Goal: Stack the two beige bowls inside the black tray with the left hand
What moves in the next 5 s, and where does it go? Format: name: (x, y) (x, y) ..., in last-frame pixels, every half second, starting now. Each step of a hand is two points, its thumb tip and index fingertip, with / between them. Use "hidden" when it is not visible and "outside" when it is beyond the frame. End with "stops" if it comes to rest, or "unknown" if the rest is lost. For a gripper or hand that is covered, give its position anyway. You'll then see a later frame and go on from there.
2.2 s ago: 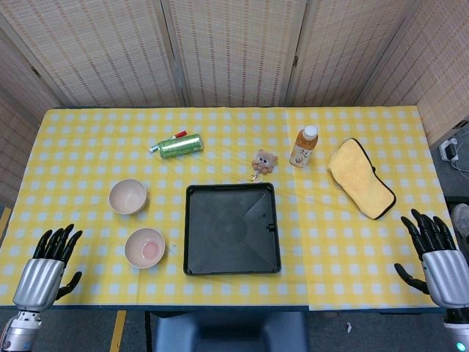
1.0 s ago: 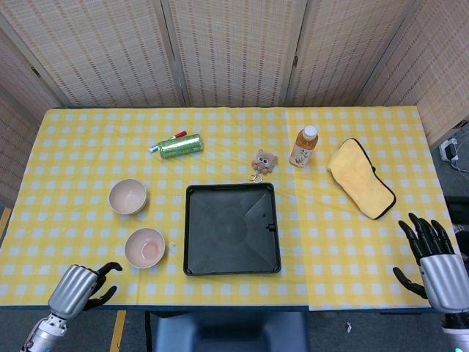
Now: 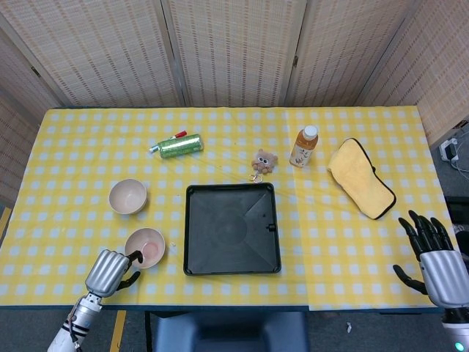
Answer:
beige bowl with pink bottom: (144, 248) (146, 246) (147, 243) (148, 238) (188, 238) (222, 235) (229, 226) (234, 225) stops
left hand: (138, 273)/(141, 261) (141, 268)/(141, 264) (144, 265)/(142, 262) (145, 261)/(144, 257) (182, 261)/(181, 257) (214, 257)/(216, 253) (222, 248)/(226, 240) (218, 250)/(239, 212) (180, 234)/(190, 208) (144, 224)/(150, 207) (140, 220)/(145, 203)
right hand: (394, 266)/(399, 219) (396, 264)/(402, 216) (396, 263)/(402, 216) (395, 266)/(400, 219) (405, 269)/(413, 221) (424, 267)/(442, 219) (435, 265)/(455, 217) (432, 267)/(452, 219) (420, 270)/(435, 221) (414, 271)/(427, 222) (413, 272)/(425, 224)

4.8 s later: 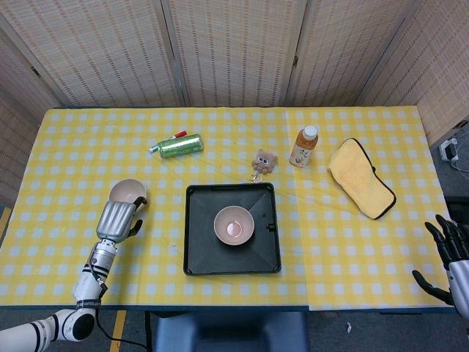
plain beige bowl: (128, 197) (127, 196) (128, 196) (128, 196) (134, 196) (149, 199) (191, 215) (218, 215) (231, 216) (232, 219) (231, 221)
left hand: (141, 221)/(146, 203) (139, 220)/(144, 203) (136, 216)/(141, 200) (130, 215)/(133, 205) (132, 213)/(132, 210) (142, 218)/(142, 214) (179, 235)/(179, 231) (205, 236)/(207, 232) (220, 237)/(221, 233) (220, 239)/(222, 235) (219, 241)/(223, 233)
right hand: (413, 271)/(426, 223) (413, 274)/(424, 224) (414, 272)/(426, 224) (415, 271)/(427, 221) (413, 271)/(425, 222) (410, 274)/(420, 225) (414, 280)/(425, 231) (432, 282)/(449, 234) (448, 283)/(467, 236) stops

